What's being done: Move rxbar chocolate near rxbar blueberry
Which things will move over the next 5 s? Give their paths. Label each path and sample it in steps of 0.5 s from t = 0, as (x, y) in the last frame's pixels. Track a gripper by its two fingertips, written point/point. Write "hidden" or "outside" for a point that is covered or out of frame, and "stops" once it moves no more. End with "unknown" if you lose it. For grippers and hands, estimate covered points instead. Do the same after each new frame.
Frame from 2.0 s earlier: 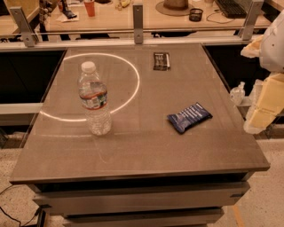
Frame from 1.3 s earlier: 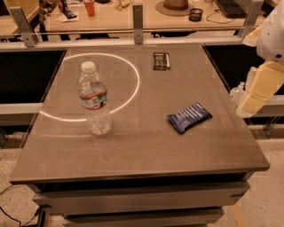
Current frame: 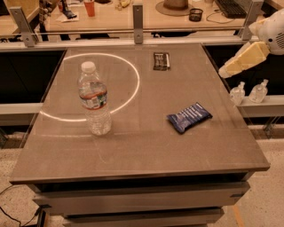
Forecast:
robot gripper: (223, 73)/(251, 28) (212, 66)/(237, 25) (200, 65)/(223, 28) (189, 66)/(211, 32) (181, 68)/(203, 36) (174, 71)/(195, 41) (169, 68)/(186, 41) (166, 69)/(182, 43) (168, 71)/(181, 44) (169, 73)/(179, 46) (168, 71)/(182, 42)

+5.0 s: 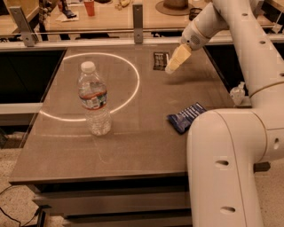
robot gripper: (168, 71)/(182, 42) (165, 71)/(181, 42) (158, 73)/(179, 45) (151, 73)/(175, 46) (145, 73)/(170, 48) (140, 73)/(165, 49) (138, 74)/(162, 51) (141, 73)/(164, 51) (144, 72)/(166, 51) (145, 71)/(166, 52) (147, 70)/(165, 54)

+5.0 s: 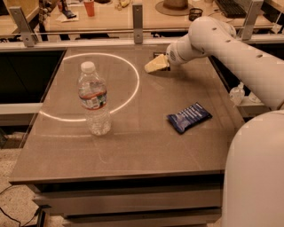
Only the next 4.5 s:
black chocolate rxbar: (162, 61) (155, 63) (149, 62) (155, 55) (161, 48) (170, 46) (188, 55) (201, 64) (210, 68) (203, 85)
robot gripper: (147, 70)/(165, 54) (149, 67)/(159, 57) (150, 66)/(155, 59) (157, 59)/(162, 52) (165, 51)/(170, 45) (176, 49)/(180, 44) (194, 57)/(197, 52) (209, 66)/(213, 60) (222, 71)/(225, 63) (213, 86)/(215, 78)

